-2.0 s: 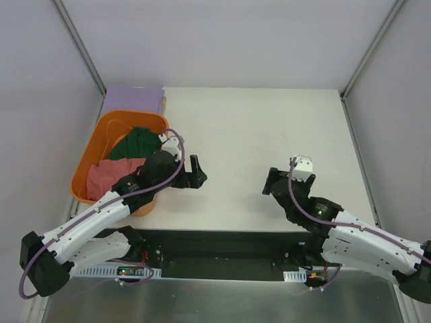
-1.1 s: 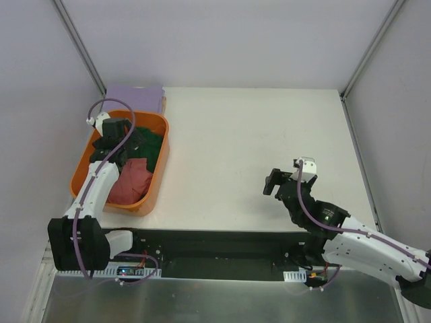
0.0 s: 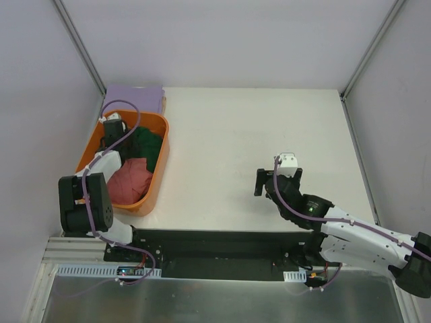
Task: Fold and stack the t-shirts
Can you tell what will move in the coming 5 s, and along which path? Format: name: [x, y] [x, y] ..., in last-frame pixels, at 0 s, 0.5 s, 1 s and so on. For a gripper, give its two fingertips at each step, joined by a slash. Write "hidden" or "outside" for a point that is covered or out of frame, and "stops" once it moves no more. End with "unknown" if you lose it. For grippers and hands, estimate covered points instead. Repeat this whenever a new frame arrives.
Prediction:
green t-shirt: [137, 147] [133, 133] [123, 88] [164, 117] [206, 147] [237, 167] [242, 163] [248, 159] [253, 155] stops
robot's left gripper: [138, 146]/[138, 146] [117, 123]/[117, 123] [101, 46]/[101, 46] [211, 50]/[211, 50] [216, 102]/[222, 105] [196, 154]/[214, 159] [192, 178]/[211, 180] [203, 169]/[222, 170] [214, 153]/[233, 155] [191, 168]/[210, 167] [194, 168]/[197, 168]
robot's right gripper: [258, 179]/[282, 179] [259, 177]/[282, 177] [262, 177]/[284, 178] [264, 177]/[285, 178] [280, 183]/[301, 189] [282, 186]/[305, 193] [268, 186]/[291, 192] [266, 175]/[286, 182] [283, 169]/[303, 178] [294, 171]/[315, 180] [294, 171]/[315, 180]

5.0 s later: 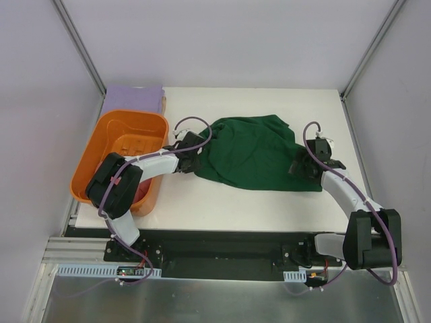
green t-shirt: [255, 155] [253, 156] [253, 156] [254, 153] [243, 148] [275, 162] [258, 169] [263, 171] [264, 171] [264, 169] [261, 155]
robot's left gripper: [195, 168]/[196, 168] [190, 173]/[190, 173] [192, 173]/[192, 173] [192, 168]/[192, 168] [182, 125]/[182, 125] [131, 85]/[131, 85] [214, 45]/[215, 45] [209, 100]/[229, 104] [210, 141]/[230, 141] [206, 148]/[225, 145] [201, 137]/[219, 132]
robot's right gripper: [295, 171]/[316, 180] [309, 176]/[328, 191] [310, 184]/[321, 193] [311, 184]/[311, 184] [350, 145]/[350, 145] outside [391, 110]/[391, 110] [337, 126]/[360, 137] [307, 165]/[326, 177] [301, 165]/[319, 177] [298, 142]/[316, 152]

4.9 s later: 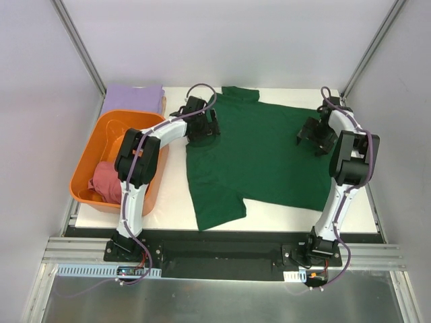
robot's left gripper: [201, 138]/[219, 133] [205, 136]/[225, 133] [201, 178]/[221, 178] [205, 177]/[224, 177] [203, 177]/[222, 178] [202, 177]/[221, 178] [201, 177]/[220, 177] [201, 177]/[220, 177] [201, 177]/[220, 177] [203, 178]/[221, 178] [196, 205]/[215, 205]
robot's right gripper: [299, 144]/[316, 154] [310, 142]/[330, 152] [316, 196]/[333, 213] [320, 196]/[322, 198] [322, 185]/[323, 186] [297, 155]/[313, 163] [315, 170]/[328, 179] [310, 167]/[319, 174] [320, 171]/[320, 171] [325, 197]/[325, 197] [333, 204]/[333, 204]

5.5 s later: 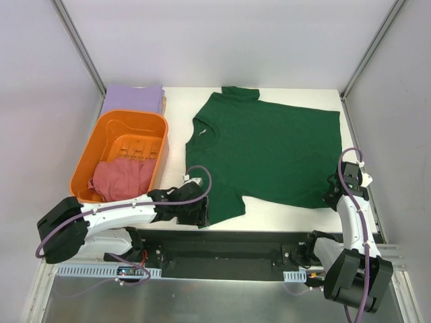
green t-shirt: [261, 155] [261, 155] [260, 159] [261, 157] [262, 152] [263, 146] [264, 142] [265, 141] [265, 141] [265, 147] [261, 167]
robot's left gripper: [195, 222]/[208, 223] [205, 222]/[205, 222] [203, 225]/[203, 225] [213, 201]/[213, 201] [221, 162]/[221, 162] [223, 134]/[223, 134] [220, 123]/[220, 123] [207, 115]/[228, 115] [207, 144]/[227, 143] [199, 165]/[218, 164] [198, 204]/[218, 203]
robot's right gripper: [332, 205]/[332, 205] [330, 205]/[330, 205] [332, 206]/[332, 206] [328, 205]/[328, 205] [332, 190]/[332, 190] [336, 174]/[336, 174] [337, 165]/[338, 165] [338, 147]/[355, 159] [288, 158]/[307, 167] [289, 170]/[307, 180] [295, 185]/[312, 197]

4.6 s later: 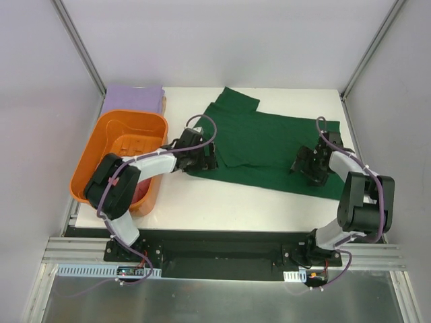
green t-shirt: [265, 149] [261, 167] [258, 169] stops
robot's left gripper: [198, 170]/[218, 168] [197, 208]/[218, 208] [212, 196]/[231, 200] [224, 196]/[232, 198] [230, 194]/[230, 194] [234, 174]/[234, 174] [245, 170]/[245, 170] [251, 168]/[251, 168] [245, 153]/[258, 168] [214, 163]/[235, 171] [199, 189]/[220, 193]
robot's right gripper: [290, 173]/[308, 183] [295, 187]/[314, 199] [293, 188]/[311, 199] [292, 188]/[310, 199] [292, 188]/[310, 200] [291, 188]/[309, 199] [292, 187]/[309, 198] [292, 187]/[309, 198] [292, 188]/[310, 199] [280, 192]/[298, 200] [279, 188]/[297, 197]

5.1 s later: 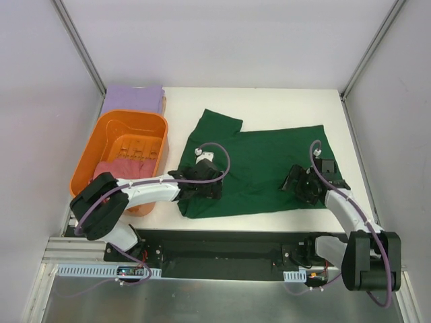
green t-shirt: [256, 168] [257, 177] stops
orange plastic basket: [122, 163] [122, 163] [122, 163] [121, 161] [116, 156] stops
robot's left gripper: [198, 191]/[219, 194] [193, 194]/[215, 196] [197, 176]/[219, 180] [205, 98]/[225, 97] [203, 108]/[218, 106] [207, 115]/[219, 112] [214, 122]/[218, 122] [215, 123]/[215, 123] [217, 128]/[217, 128] stops
robot's right gripper: [280, 188]/[297, 198] [283, 198]/[298, 213] [287, 194]/[304, 208] [296, 169]/[315, 180] [295, 171]/[315, 181] [295, 170]/[314, 181] [296, 172]/[315, 183] [301, 163]/[320, 175] [316, 134]/[334, 145] [319, 127]/[334, 137] [319, 134]/[329, 140]

